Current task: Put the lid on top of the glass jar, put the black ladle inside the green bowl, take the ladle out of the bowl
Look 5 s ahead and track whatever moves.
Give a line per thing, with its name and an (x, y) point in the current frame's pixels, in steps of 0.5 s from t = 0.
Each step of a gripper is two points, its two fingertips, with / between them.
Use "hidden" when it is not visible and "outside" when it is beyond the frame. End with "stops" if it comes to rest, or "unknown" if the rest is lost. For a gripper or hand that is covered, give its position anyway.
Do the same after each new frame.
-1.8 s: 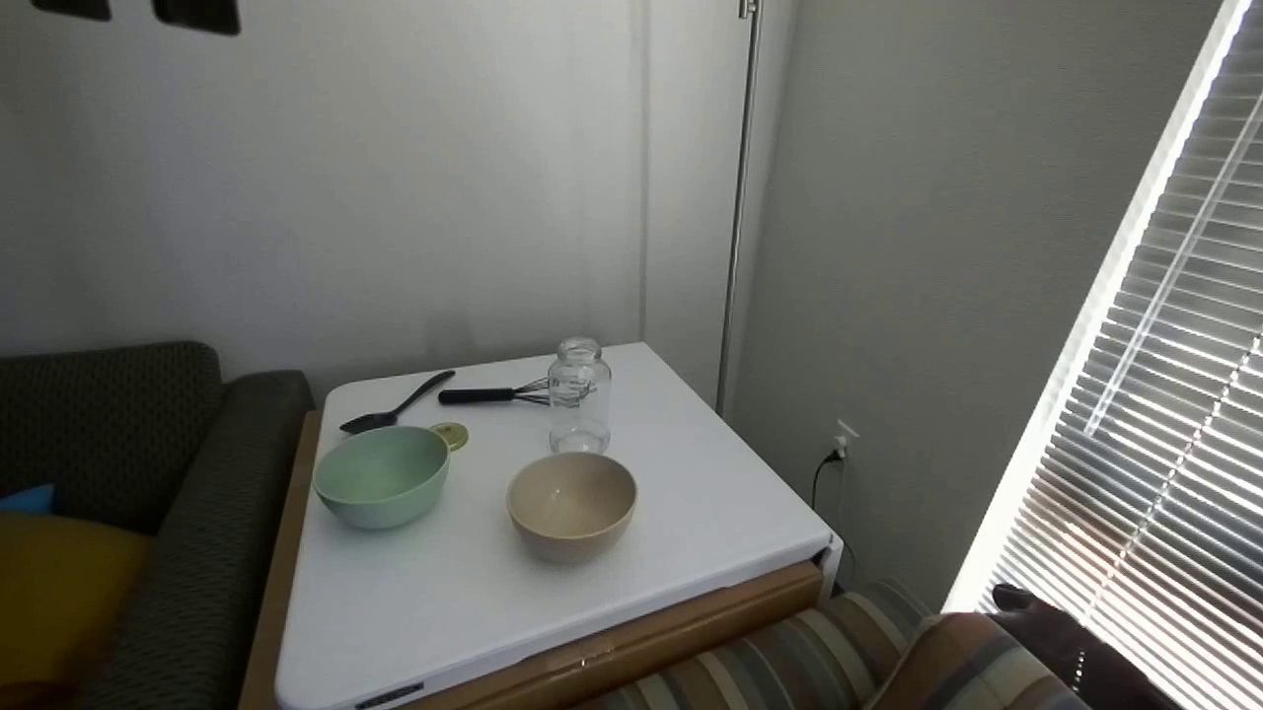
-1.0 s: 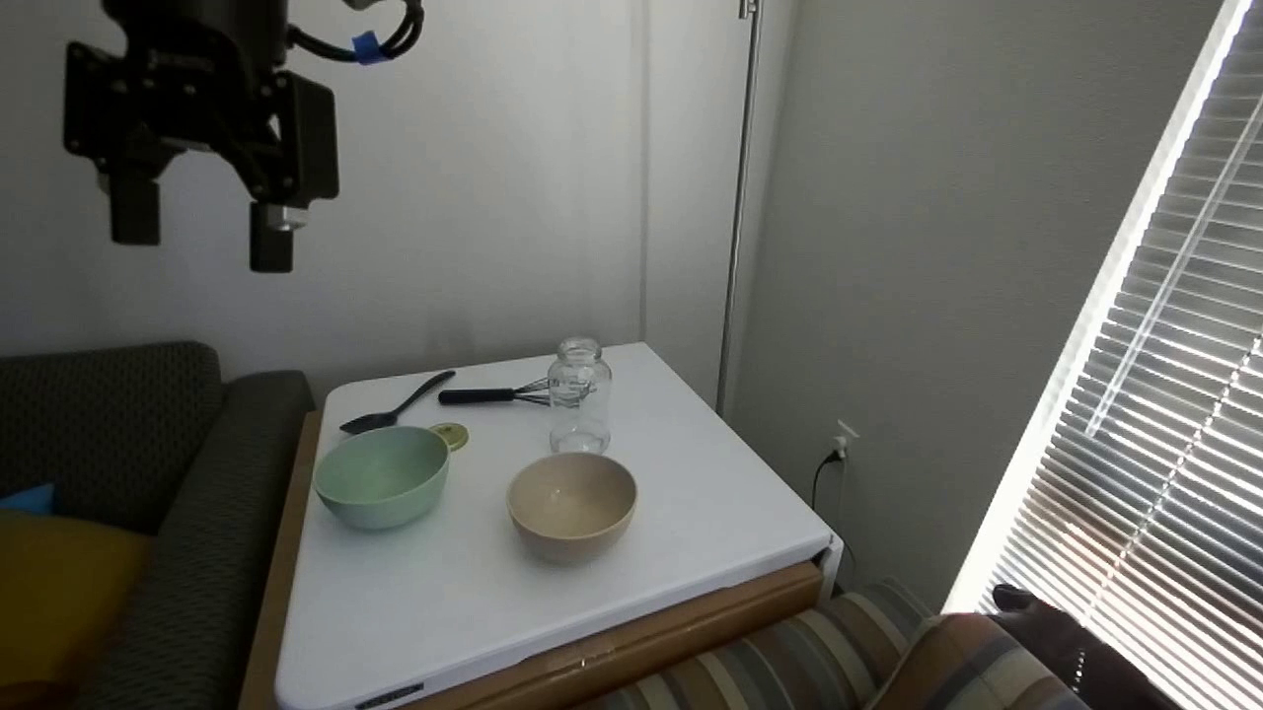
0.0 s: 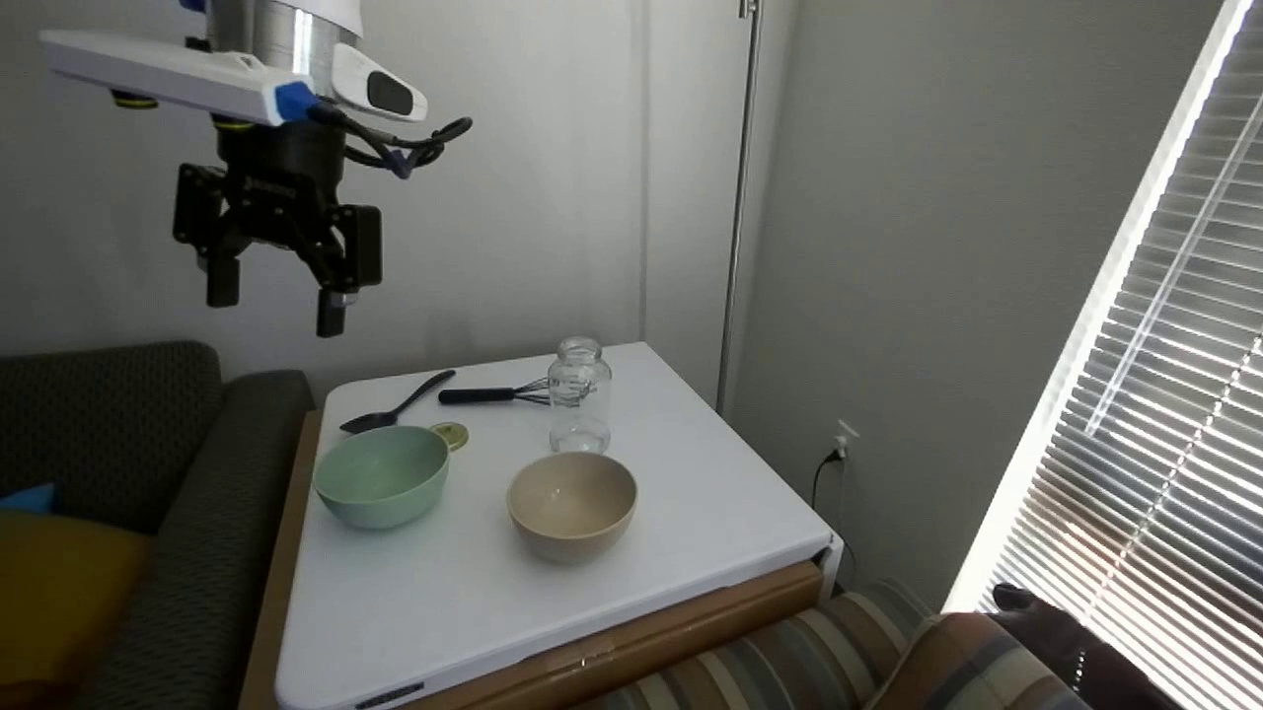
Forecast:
gripper: (333, 332)/(234, 308) (402, 321)/(317, 296) (426, 351)/(352, 346) (449, 380)/(386, 392) (478, 398)/(422, 414) (486, 413)/(433, 433) (486, 408)/(433, 426) (490, 420)/(433, 432) (474, 433)/(414, 438) (479, 426)/(422, 436) (482, 425)/(425, 437)

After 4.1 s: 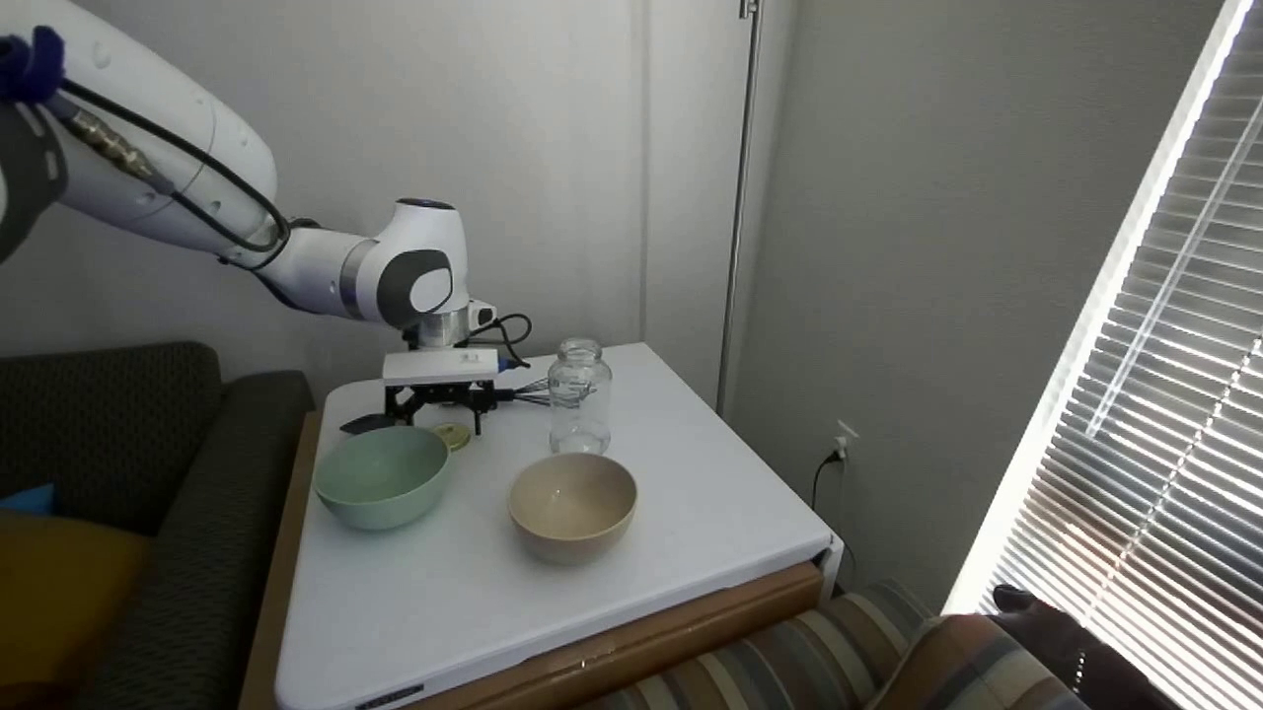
gold jar lid: (448, 438) (449, 438) (451, 438) (446, 438) (432, 438) (427, 436) (422, 434) stops
gripper: (476, 430)/(416, 436) (479, 426)/(422, 436) (485, 425)/(428, 438) (473, 441)/(423, 442) (452, 443)/(424, 442) (475, 427)/(422, 439) (470, 406)/(415, 428) (462, 388)/(407, 410) (448, 425)/(388, 446) stops

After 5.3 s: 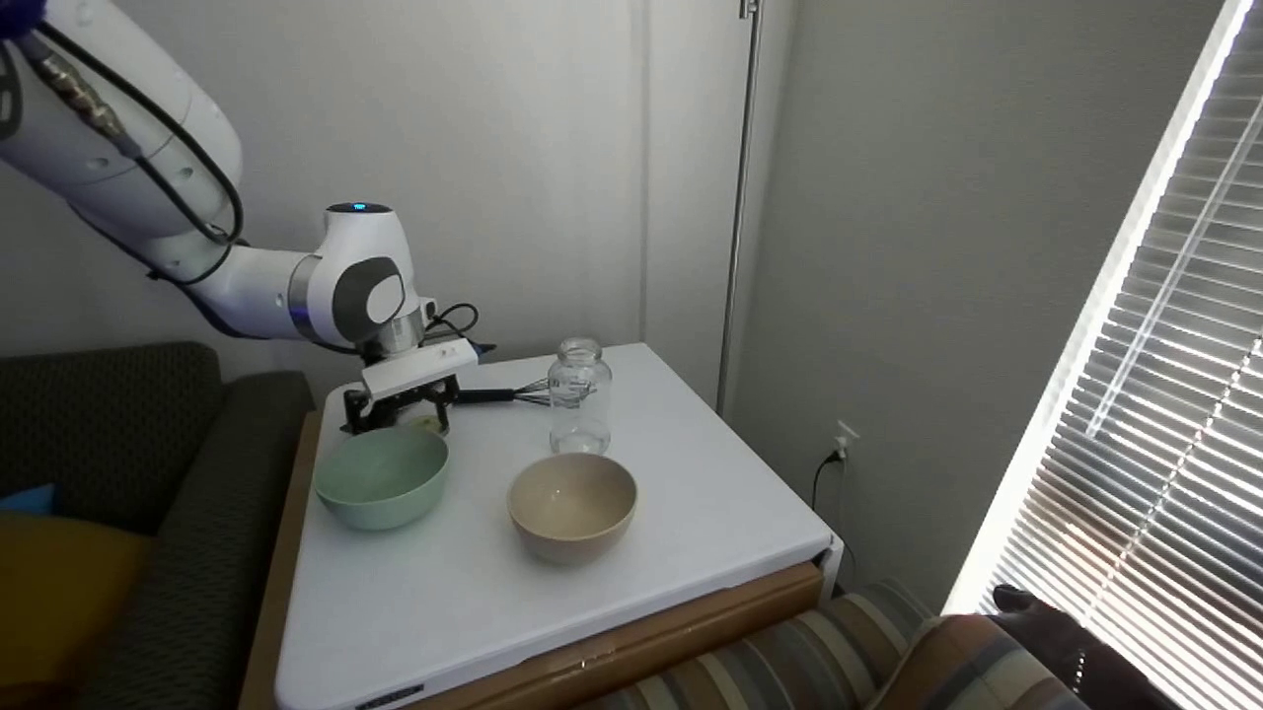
gold jar lid: (416, 432) (423, 431) (427, 431) (427, 428) (441, 400) (434, 307) (439, 231) (475, 214) (496, 217) (528, 245) (561, 273)
gripper: (442, 422)/(386, 445) (444, 407)/(391, 431) (452, 418)/(399, 441) (443, 426)/(402, 442) (464, 397)/(424, 412) (461, 295)/(417, 308) (462, 227)/(409, 231) (519, 224)/(467, 227) (517, 214)/(465, 214) (542, 234)/(491, 238) (593, 269)/(542, 278)

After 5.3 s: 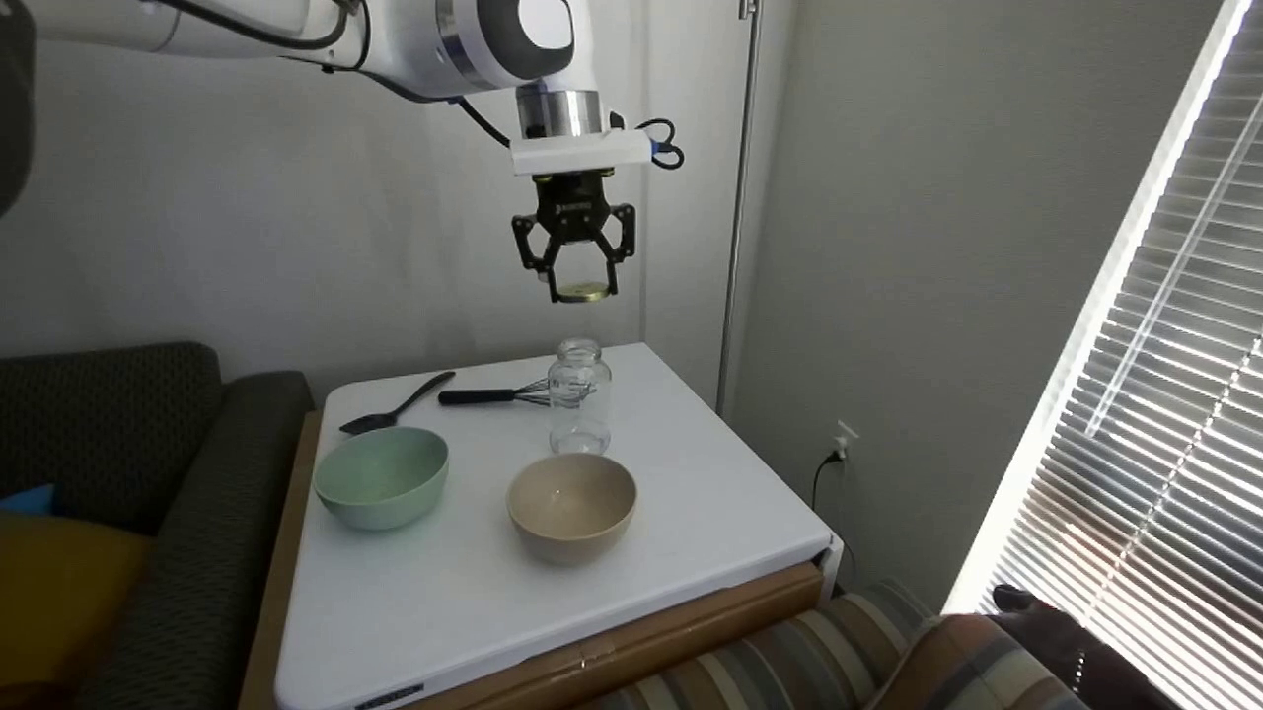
gold jar lid: (582, 292) (584, 299) (581, 305) (578, 313) (579, 321) (580, 326) (583, 337) stops
gripper: (611, 291)/(559, 299) (614, 303)/(564, 311) (606, 298)/(559, 308) (606, 310)/(559, 320) (604, 322)/(557, 327) (605, 323)/(558, 327) (607, 343)/(560, 347) (612, 338)/(565, 342) (615, 345)/(569, 348) (612, 345)/(566, 347) (601, 340)/(555, 341)

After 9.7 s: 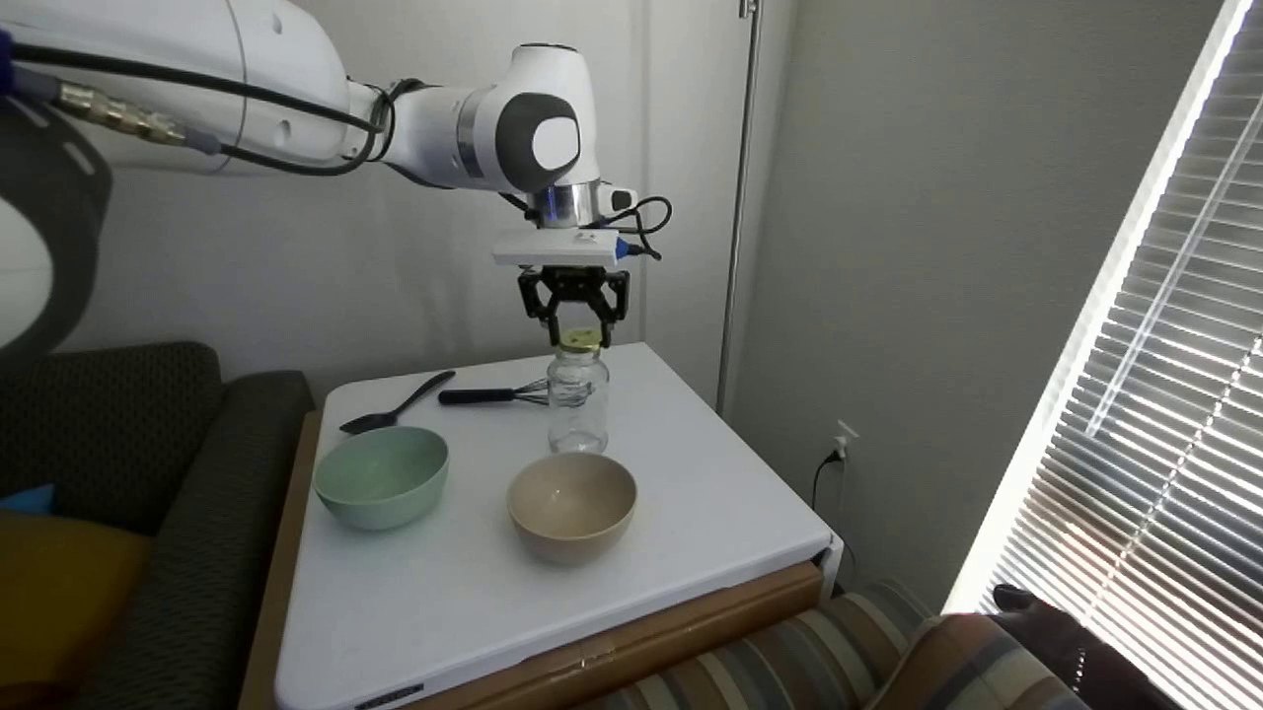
gripper: (605, 344)/(560, 344) (606, 343)/(561, 343) (603, 343)/(558, 342) (602, 350)/(557, 349) (603, 354)/(556, 353) (620, 335)/(559, 336) (614, 270)/(552, 278) (562, 254)/(502, 266) (528, 286)/(470, 296) (500, 330)/(447, 332) (469, 376)/(419, 374)

